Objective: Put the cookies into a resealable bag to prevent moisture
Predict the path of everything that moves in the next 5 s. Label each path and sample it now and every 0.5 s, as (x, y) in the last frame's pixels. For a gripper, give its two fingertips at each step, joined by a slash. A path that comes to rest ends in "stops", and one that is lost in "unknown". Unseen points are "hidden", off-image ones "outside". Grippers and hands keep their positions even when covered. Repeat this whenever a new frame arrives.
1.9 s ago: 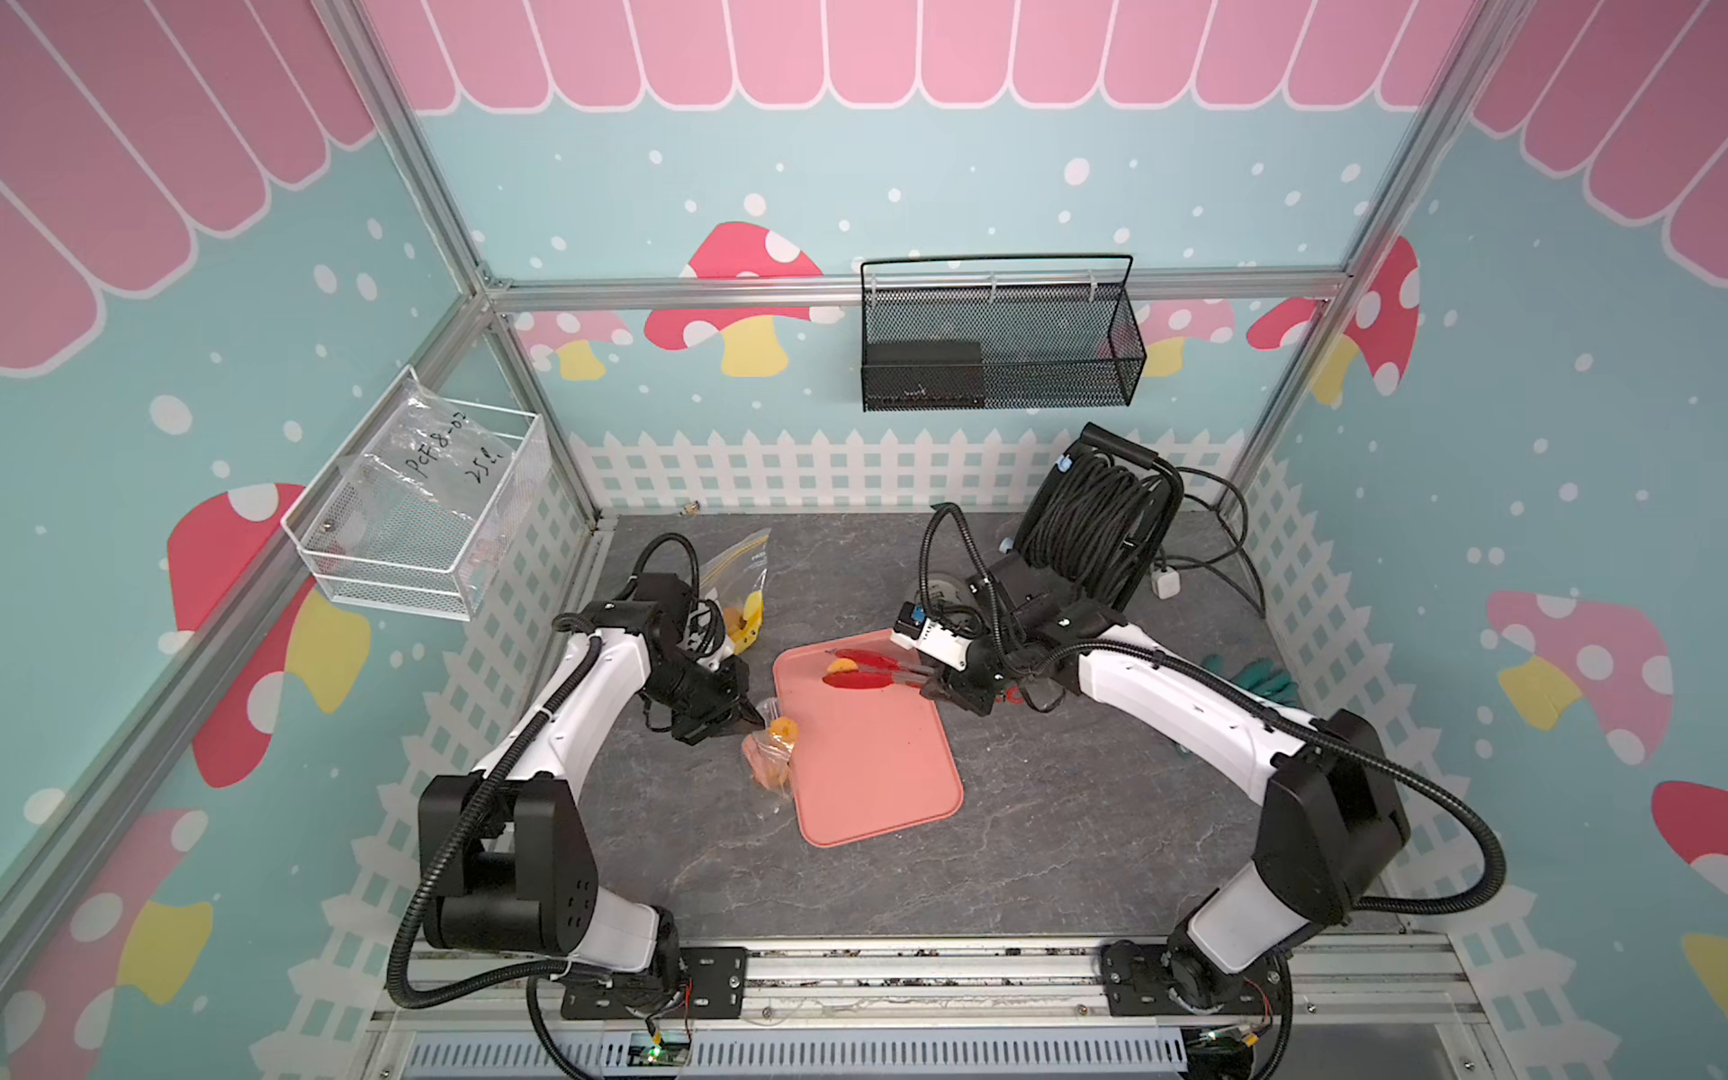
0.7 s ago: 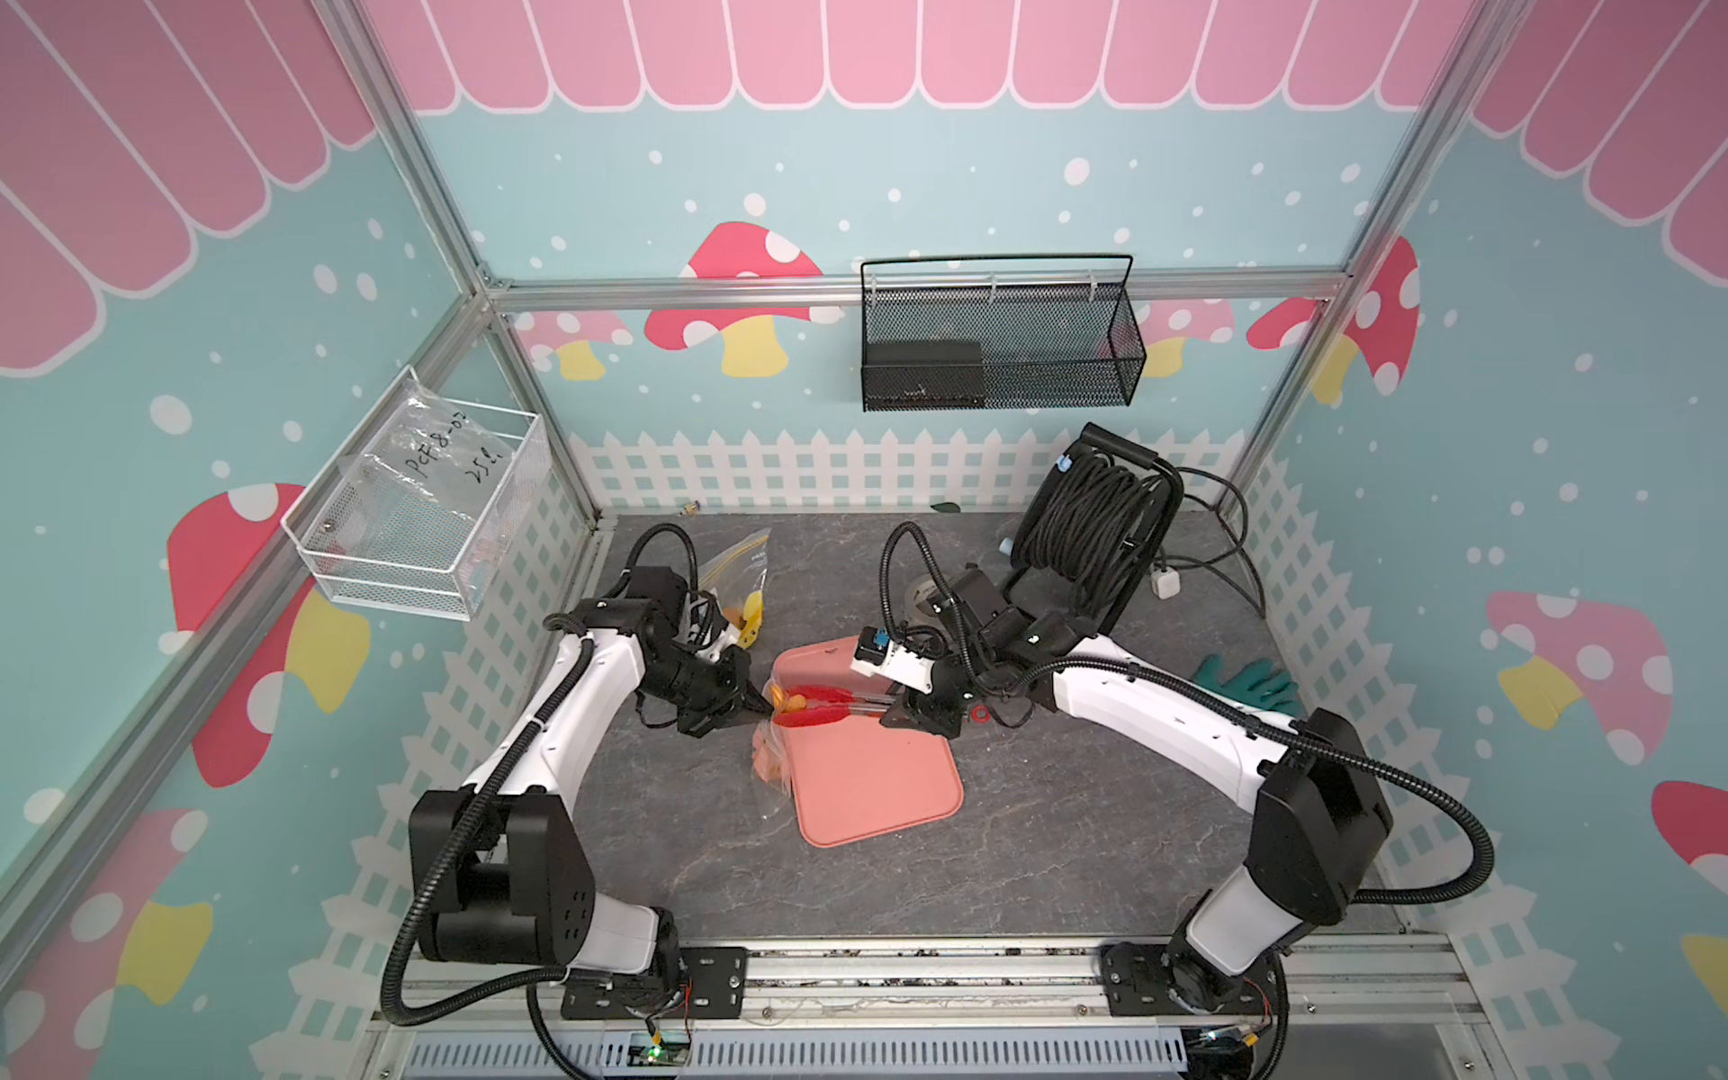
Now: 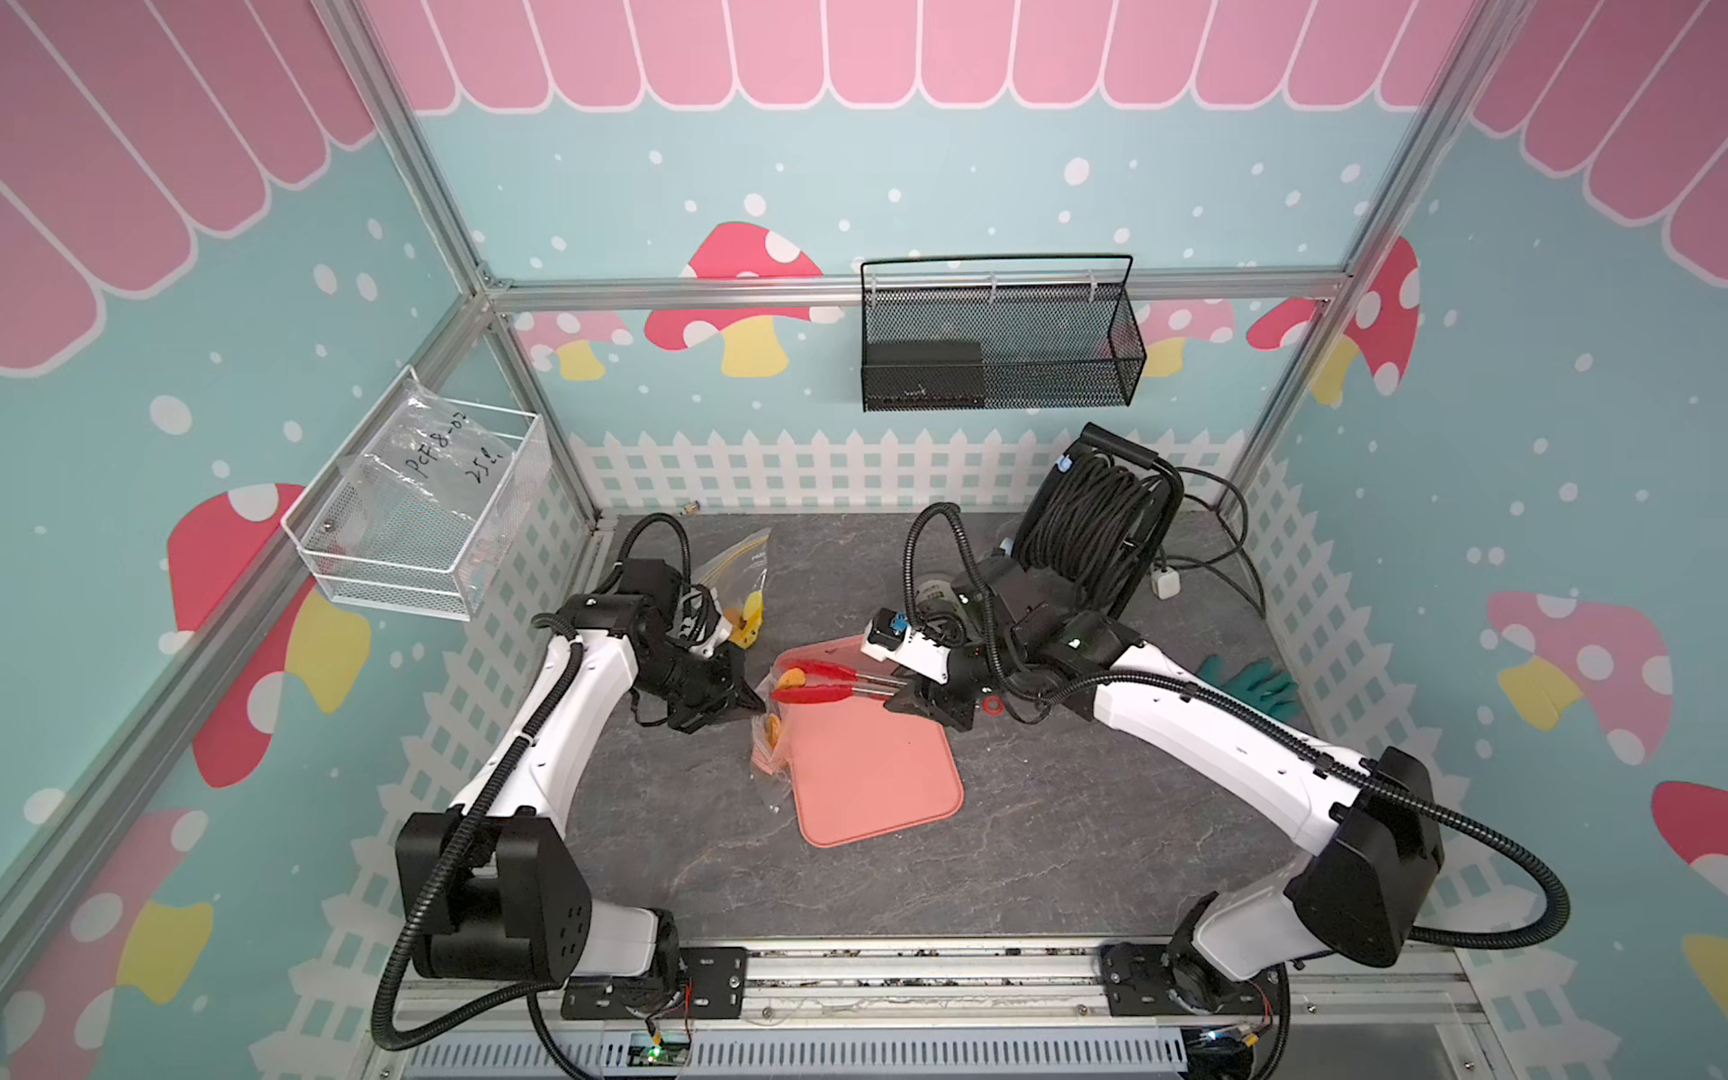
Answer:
small orange cookie: (791, 678) (775, 694) (773, 711) (772, 728) (772, 750) (769, 748) (766, 752) stops
robot's left gripper: (762, 709)/(762, 709) (757, 708)/(757, 708) (756, 706)/(756, 706) (759, 707)/(759, 707) (756, 732)/(756, 732) (747, 746)/(747, 746) (744, 738)/(744, 738) (743, 735)/(743, 735) (741, 737)/(743, 733) (699, 670)/(732, 657) (754, 707)/(773, 744)
robot's right gripper: (887, 703)/(894, 683) (870, 718)/(876, 696) (865, 728)/(873, 694) (913, 713)/(930, 680) (884, 742)/(912, 694) (858, 755)/(879, 710) (786, 769)/(800, 740) (779, 749)/(785, 738) (780, 743)/(780, 743) (787, 744)/(787, 744) (798, 755)/(798, 755)

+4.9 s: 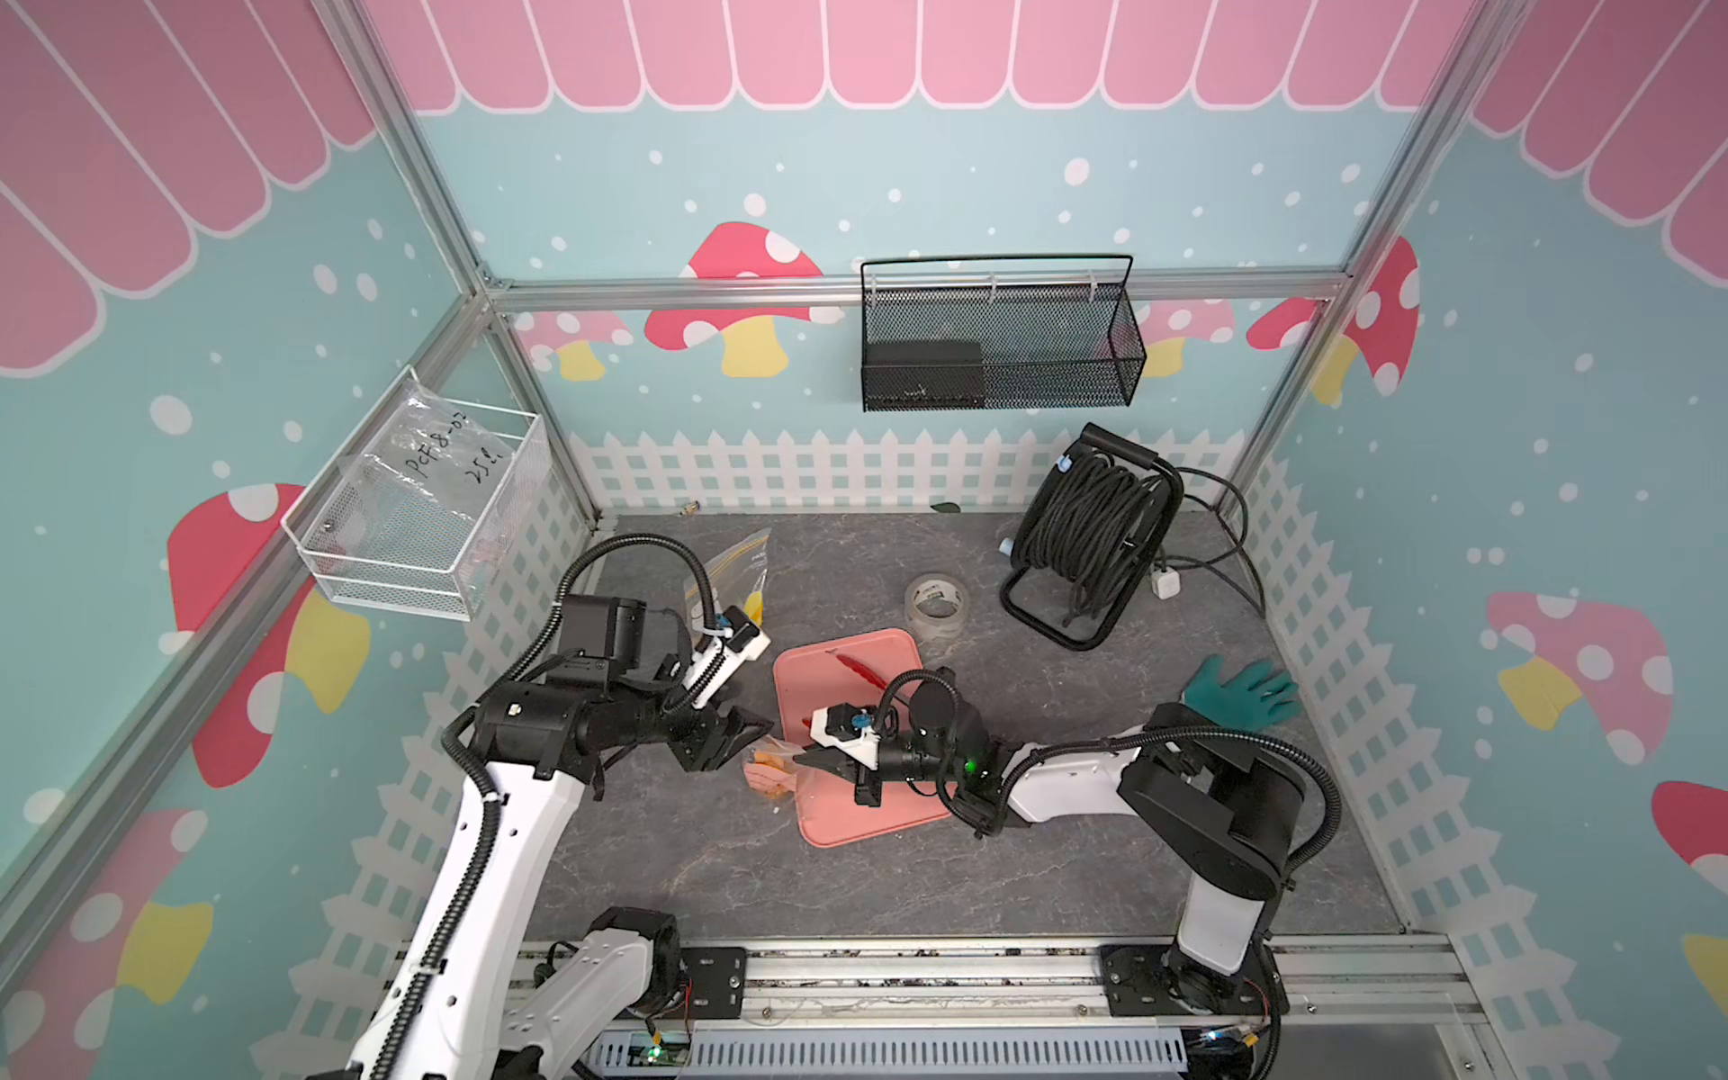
clear resealable bag with pink contents: (772, 767) (781, 776) (785, 773) (788, 772) (794, 769) (794, 767) (796, 767) (798, 766) (804, 764) stops
robot's left gripper: (744, 693)/(769, 726) (790, 735)/(792, 772) (795, 723)/(797, 749) (802, 723)/(803, 746) (800, 731)/(801, 751) (807, 721)/(808, 741) (808, 738)/(808, 738) (802, 740)/(802, 740) (794, 736)/(794, 736) (779, 730)/(779, 738) (764, 729)/(764, 730)
robot's right gripper: (796, 755)/(796, 755) (802, 753)/(802, 753) (810, 750)/(810, 750) (814, 747)/(814, 747) (813, 737)/(813, 737) (814, 741)/(814, 741) (816, 738)/(816, 738) (825, 739)/(825, 739) (831, 737)/(831, 737) (840, 734)/(840, 734) (848, 733)/(848, 733)

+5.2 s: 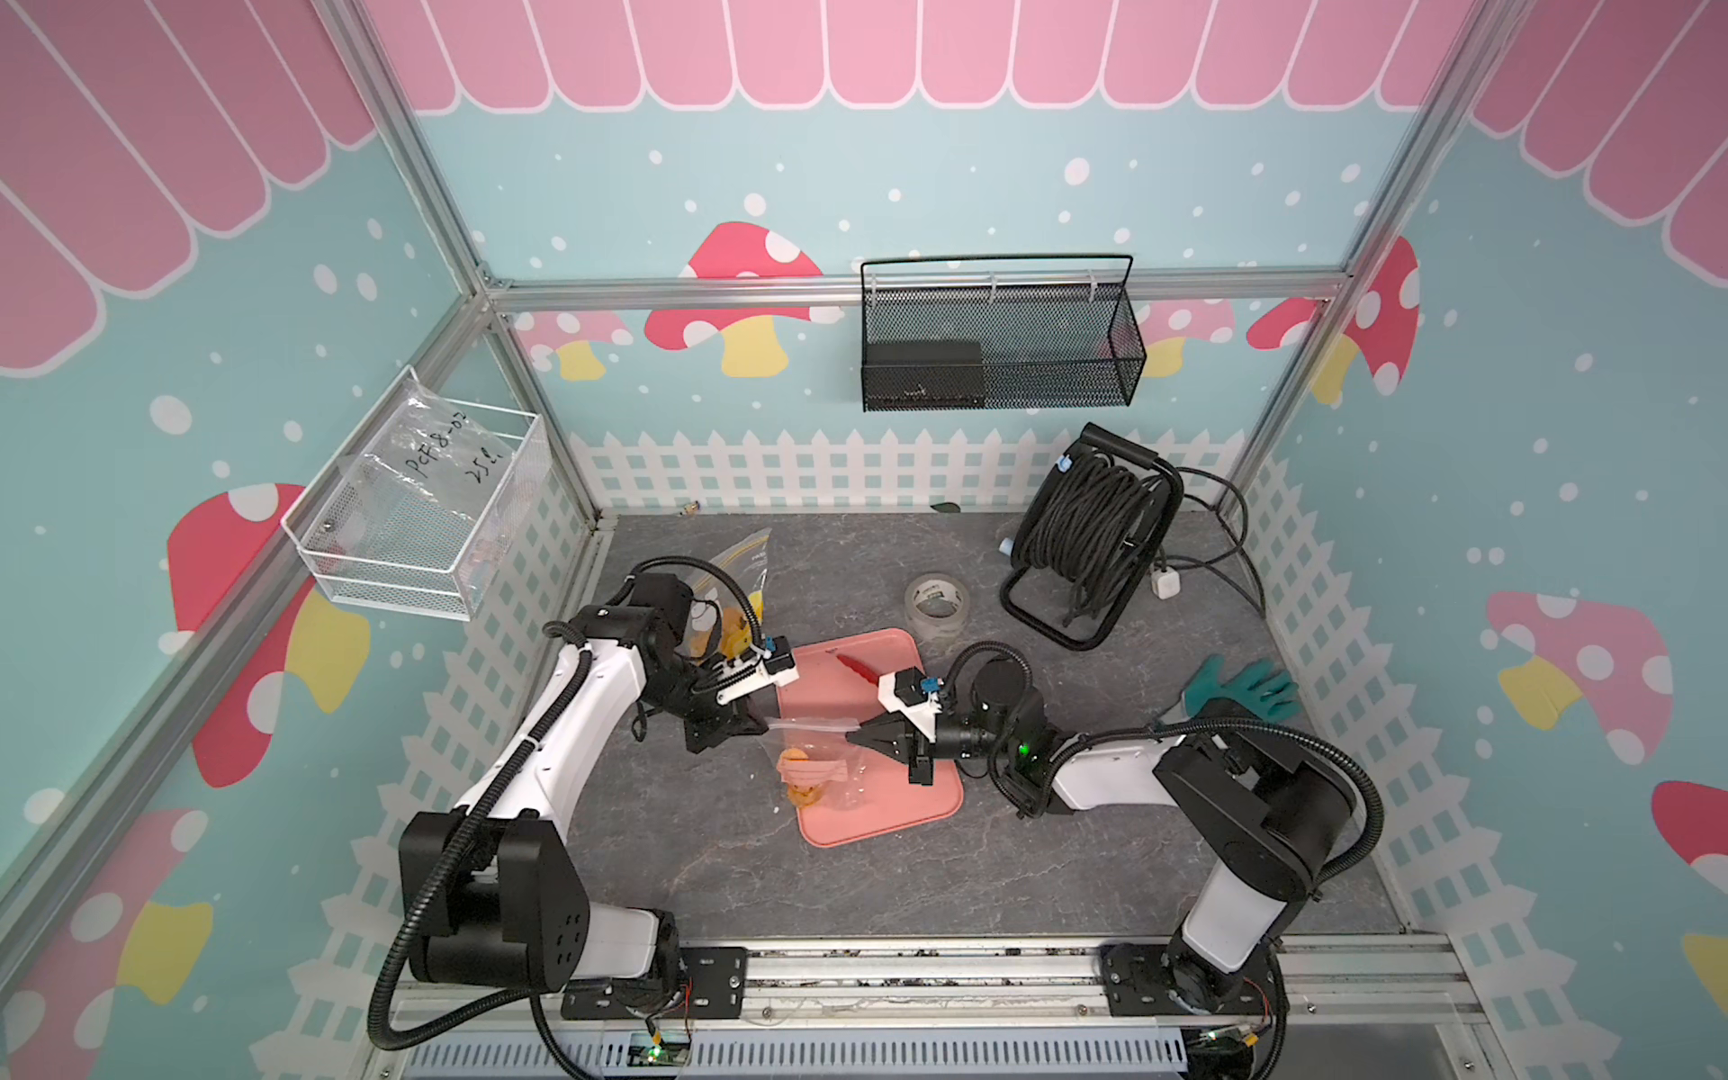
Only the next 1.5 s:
clear resealable bag with pink contents: (818, 761) (791, 724) (740, 632) (738, 661)
small orange cookie: (794, 759) (767, 732) (737, 648) (741, 654)
robot's left gripper: (764, 729)/(764, 729) (737, 697)/(737, 697) (695, 628)/(730, 649) (590, 668)/(658, 646)
robot's right gripper: (849, 733)/(849, 733) (842, 730)/(850, 697) (869, 676)/(897, 633) (1072, 624)/(1135, 619)

